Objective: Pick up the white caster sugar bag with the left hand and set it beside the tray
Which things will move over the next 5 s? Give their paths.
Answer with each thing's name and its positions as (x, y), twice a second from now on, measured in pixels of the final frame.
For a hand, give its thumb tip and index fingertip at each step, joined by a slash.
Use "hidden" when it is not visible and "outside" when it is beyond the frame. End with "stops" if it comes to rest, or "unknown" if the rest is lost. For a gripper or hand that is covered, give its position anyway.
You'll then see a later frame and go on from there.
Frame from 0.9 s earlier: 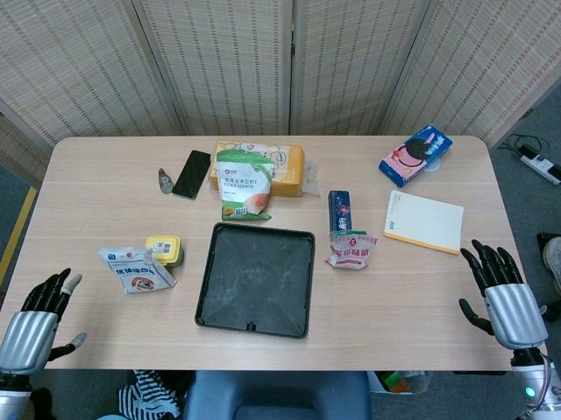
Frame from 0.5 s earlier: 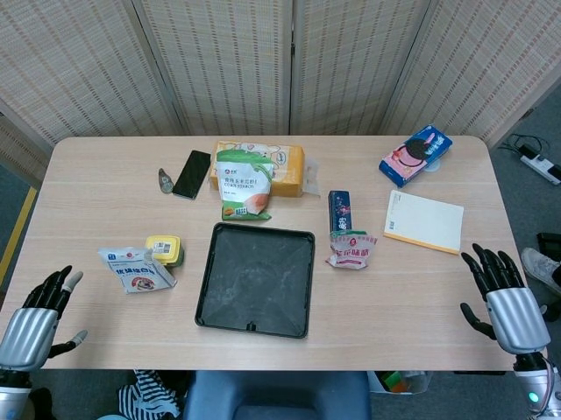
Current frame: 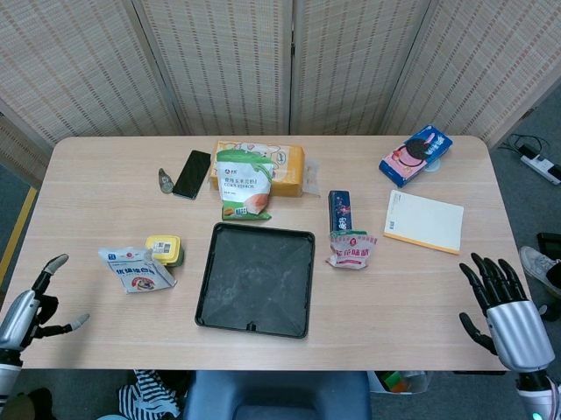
white caster sugar bag: (138, 270) (138, 270) (138, 270) (138, 270) (139, 269) (139, 273) (137, 285) (148, 301) (162, 304) (178, 292) (191, 292)
left robot hand: (88, 316)/(67, 256) (88, 295)/(63, 250) (117, 299)/(98, 256) (134, 299)/(111, 263) (145, 298)/(120, 267) (147, 290)/(122, 266) (136, 298)/(131, 272) (147, 314)/(142, 287) (157, 317)/(154, 288) (165, 305)/(163, 277) (170, 301)/(173, 277)
right robot hand: (461, 314)/(461, 264) (452, 327)/(447, 279) (449, 330)/(444, 282) (448, 333)/(441, 285) (450, 334)/(443, 287) (452, 335)/(446, 287) (454, 335)/(450, 287) (451, 336)/(445, 288) stops

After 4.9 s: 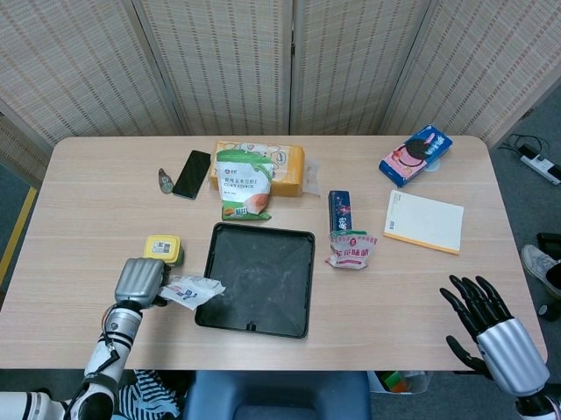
white caster sugar bag: (191, 291) (190, 297) (191, 300) (191, 302) (191, 304) (195, 306) (190, 306) (174, 306) (164, 296) (161, 289) (160, 285)
left robot hand: (170, 301)/(173, 276) (168, 303)/(174, 279) (170, 302)/(176, 281) (171, 302)/(178, 282) (172, 303)/(179, 283) (174, 306)/(181, 286) (184, 314)/(181, 290) (174, 317)/(167, 291) (169, 307)/(158, 284) (161, 298)/(145, 274) (140, 286)/(126, 258)

